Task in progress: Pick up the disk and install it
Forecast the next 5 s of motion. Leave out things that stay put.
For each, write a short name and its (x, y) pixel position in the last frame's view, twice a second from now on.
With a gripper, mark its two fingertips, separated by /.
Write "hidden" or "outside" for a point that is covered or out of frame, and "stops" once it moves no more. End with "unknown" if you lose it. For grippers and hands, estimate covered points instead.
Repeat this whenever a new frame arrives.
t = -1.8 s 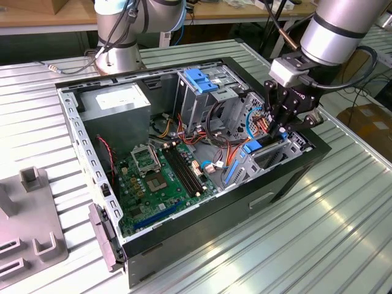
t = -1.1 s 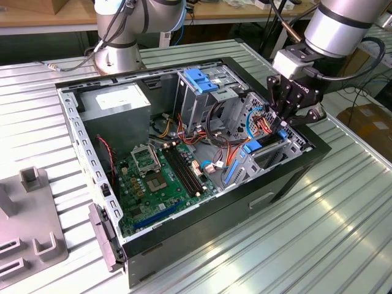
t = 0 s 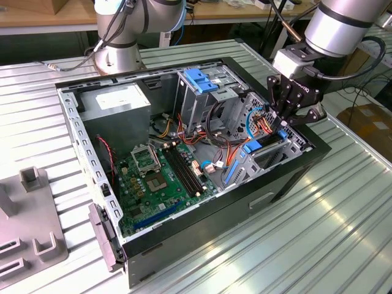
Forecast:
gripper: (276, 128)/(276, 128) (276, 128)/(276, 128) (278, 125)/(278, 125) (283, 117)/(283, 117) (285, 114)/(285, 114) (273, 105)/(273, 105) (269, 100)/(269, 100) stops

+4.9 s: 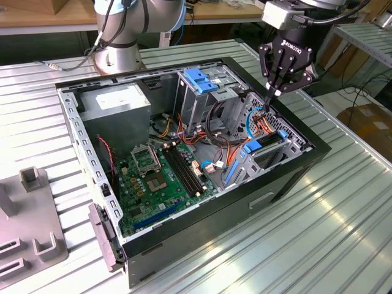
gripper: (270, 101)/(270, 101) (268, 102)/(272, 105) (265, 100)/(273, 105) (264, 100)/(271, 105) (264, 102)/(272, 107) (265, 104)/(272, 108) (270, 107)/(270, 107) (271, 108)/(272, 108) (270, 109)/(273, 110) (269, 110)/(272, 112) (267, 111)/(273, 113)

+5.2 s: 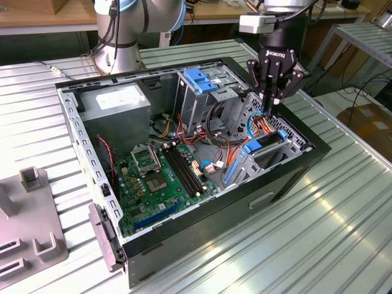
blue SATA cable: (251, 121) (251, 121) (252, 121) (251, 122) (251, 123) (251, 124) (250, 124) (249, 125) (247, 125) stops
gripper: (267, 111)/(273, 113) (269, 112)/(271, 113) (270, 113)/(272, 114) (271, 117)/(274, 118) (270, 120)/(273, 121) (270, 121)/(272, 123) (268, 122)/(270, 123) (265, 123)/(267, 124) (260, 124)/(263, 125) (255, 121)/(257, 123) (255, 121)/(257, 123)

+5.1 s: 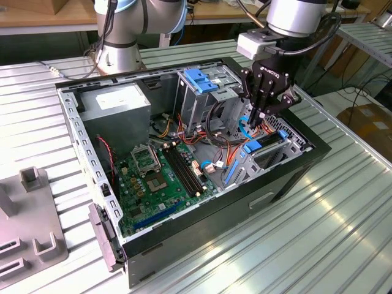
gripper: (255, 121)/(257, 123) (255, 121)/(257, 123) (255, 121)/(257, 123) (259, 121)/(261, 122) (262, 125)/(264, 126) (265, 126)/(267, 128) (264, 126)/(266, 128) (265, 128)/(268, 130) stops

